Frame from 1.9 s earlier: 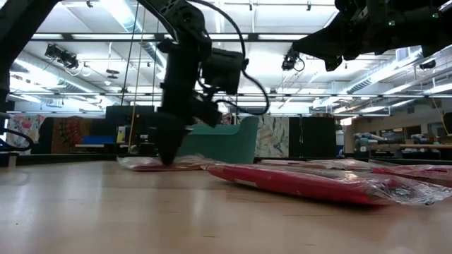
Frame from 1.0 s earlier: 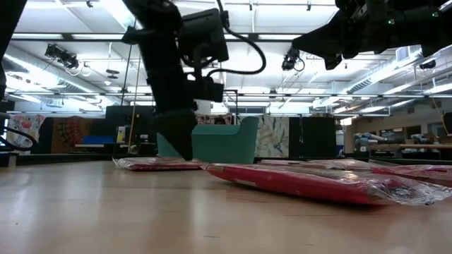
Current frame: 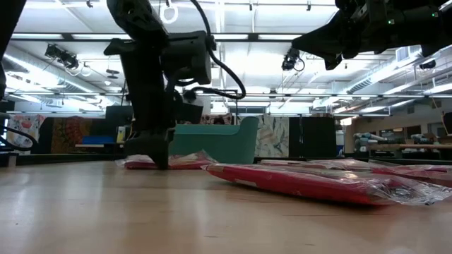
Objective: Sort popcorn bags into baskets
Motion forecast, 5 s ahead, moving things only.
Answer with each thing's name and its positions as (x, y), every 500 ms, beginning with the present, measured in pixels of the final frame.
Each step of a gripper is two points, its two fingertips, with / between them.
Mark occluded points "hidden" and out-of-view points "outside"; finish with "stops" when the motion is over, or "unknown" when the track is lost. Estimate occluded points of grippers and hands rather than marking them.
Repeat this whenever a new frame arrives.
red wrapped popcorn bag: (168, 162) (181, 142) (196, 114) (206, 113) hidden hidden hidden hidden hidden hidden hidden
red wrapped popcorn bag: (295, 165) (295, 165) (295, 165) (295, 165) (295, 165) (295, 165) (295, 165) (291, 165) (244, 165) (168, 166) (106, 166)
robot's left gripper: (165, 171)/(165, 171) (177, 134)/(177, 134) (194, 83)/(194, 83) (203, 87)/(203, 87) (202, 116)/(202, 118) (235, 100)/(235, 98) (267, 135)/(271, 134) (294, 158)/(297, 161) (210, 167)/(209, 168) (148, 131)/(143, 131) (146, 148)/(149, 152)
robot's right gripper: (292, 43)/(292, 44) (292, 44)/(292, 44) (292, 44)/(292, 45) (292, 44)/(292, 45) (293, 45)/(292, 46) (293, 45)/(292, 46) (311, 30)/(310, 31) stops

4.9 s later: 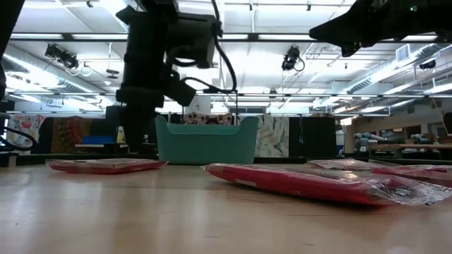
red wrapped popcorn bag: (107, 166) (104, 166) (102, 166) (111, 161) (125, 128) (174, 112) (196, 118) (199, 129) stops
red wrapped popcorn bag: (326, 183) (326, 183) (326, 183) (326, 183) (326, 183) (326, 183) (326, 183) (326, 183) (326, 183) (326, 183) (253, 174)
robot's left gripper: (136, 150)/(136, 153) (152, 142)/(161, 149) (138, 163)/(145, 173) (128, 170)/(128, 171) (140, 126)/(140, 126) (180, 96)/(180, 96) (204, 117)/(204, 117) (204, 123)/(201, 127) (239, 116)/(235, 119) (277, 133)/(272, 132) (232, 177)/(229, 178)

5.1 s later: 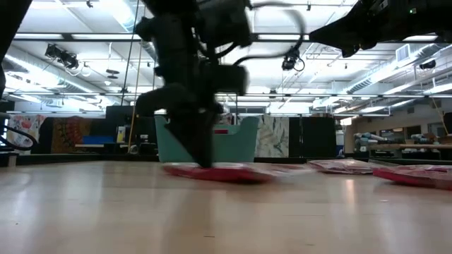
red wrapped popcorn bag: (234, 172) (186, 167) (186, 167) (186, 160) (206, 104) (202, 113) (200, 124) stops
red wrapped popcorn bag: (350, 167) (350, 167) (350, 167) (350, 167) (350, 167) (350, 167) (350, 167) (350, 167) (350, 167) (317, 169) (297, 170)
robot's left gripper: (208, 173)/(206, 174) (193, 137)/(191, 138) (181, 163)/(174, 173) (181, 165)/(181, 166) (206, 93)/(206, 93) (200, 108)/(200, 108) (202, 115)/(202, 117) (213, 88)/(214, 90) (203, 61)/(204, 60) (207, 55)/(206, 53) (232, 100)/(230, 99)
robot's right gripper: (309, 37)/(309, 37) (309, 35)/(309, 35) (309, 33)/(308, 33) (308, 33)/(308, 34) (308, 34)/(308, 35) (308, 34)/(308, 34) (307, 42)/(307, 43) (310, 114)/(310, 115) (323, 157)/(324, 157) (269, 125)/(269, 126) (316, 134)/(316, 134)

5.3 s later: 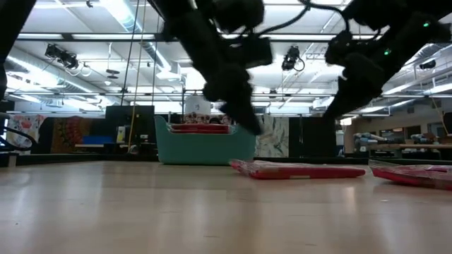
red wrapped popcorn bag: (297, 170) (286, 170) (238, 168) (225, 168) (224, 167) (218, 155) (210, 115) (206, 102) (201, 114) (200, 118) (199, 122)
robot's left gripper: (262, 132)/(262, 133) (259, 173)/(259, 176) (207, 158)/(205, 161) (244, 139)/(248, 144) (238, 162)/(244, 173) (227, 170)/(228, 171) (220, 99)/(220, 99) (210, 98)/(210, 98) (203, 108)/(202, 109) (215, 96)/(214, 97) (241, 72)/(240, 70)
robot's right gripper: (321, 120)/(321, 120) (323, 104)/(323, 104) (322, 103)/(322, 103) (321, 102)/(321, 102) (319, 100)/(320, 100) (319, 100)/(319, 100) (318, 99)/(318, 99) (317, 97)/(317, 97) (317, 97)/(317, 97) (319, 98)/(319, 98) (320, 88)/(320, 89)

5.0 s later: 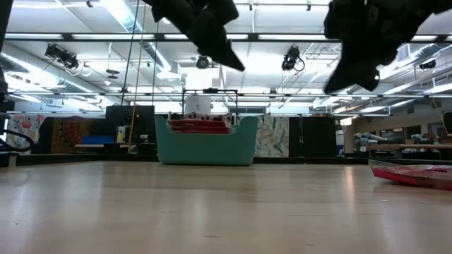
red wrapped popcorn bag: (425, 176) (403, 175) (380, 175) (309, 171) (268, 169) (270, 169) (273, 168) (254, 168) (222, 169) (196, 170) (196, 170)
robot's left gripper: (243, 70)/(242, 68) (242, 93)/(240, 91) (217, 75)/(214, 73) (191, 90)/(188, 87) (204, 120)/(201, 121) (239, 146)/(233, 150) (252, 170)/(248, 176) (239, 118)/(239, 118) (218, 54)/(218, 54) (192, 109)/(185, 108) (183, 154)/(166, 162)
robot's right gripper: (324, 93)/(324, 93) (421, 135)/(421, 136) (401, 178)/(401, 178) (255, 120)/(256, 120) (307, 131)/(307, 131) (324, 108)/(324, 108) (324, 102)/(324, 103) (324, 97)/(324, 97) (322, 92)/(322, 92) (320, 90)/(320, 90) (300, 71)/(301, 71)

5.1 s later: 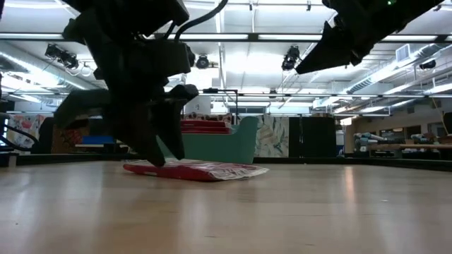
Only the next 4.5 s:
red wrapped popcorn bag: (196, 170) (198, 170) (199, 137) (200, 104) (201, 102) (200, 116) stops
robot's left gripper: (183, 156)/(166, 164) (181, 166)/(164, 177) (174, 173)/(173, 174) (191, 99)/(191, 99) (198, 84)/(198, 84) (199, 117)/(199, 117) (206, 108)/(205, 113) (213, 75)/(214, 74) (208, 80)/(208, 79) (187, 59)/(187, 59)
robot's right gripper: (297, 72)/(297, 72) (294, 72)/(295, 72) (293, 70)/(293, 70) (292, 71)/(292, 71) (291, 68)/(291, 68) (291, 68)/(291, 68) (292, 70)/(292, 70) (308, 64)/(308, 65) (328, 61)/(328, 61) (340, 46)/(339, 47)

